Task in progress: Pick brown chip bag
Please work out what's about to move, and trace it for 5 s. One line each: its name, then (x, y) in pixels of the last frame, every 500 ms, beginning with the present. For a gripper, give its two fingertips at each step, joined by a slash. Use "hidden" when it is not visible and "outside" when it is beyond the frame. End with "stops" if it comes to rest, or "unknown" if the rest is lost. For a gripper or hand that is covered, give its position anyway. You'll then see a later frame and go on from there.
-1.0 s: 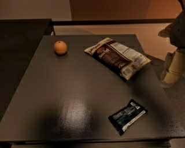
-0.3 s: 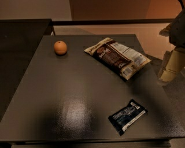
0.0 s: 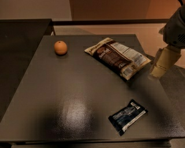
brown chip bag: (118, 58) (118, 58) (118, 58) (118, 58) (118, 57) (118, 57) (117, 57) (116, 54) (116, 52) (111, 46) (108, 38)
robot gripper: (152, 77)/(159, 32) (137, 68)/(155, 36) (125, 60)/(145, 35) (119, 58)/(137, 38) (115, 58)/(132, 41) (113, 59)/(129, 44) (111, 61)/(125, 46) (112, 59)/(122, 49) (114, 57)/(119, 51) (108, 50)/(114, 44) (106, 43)/(112, 37)

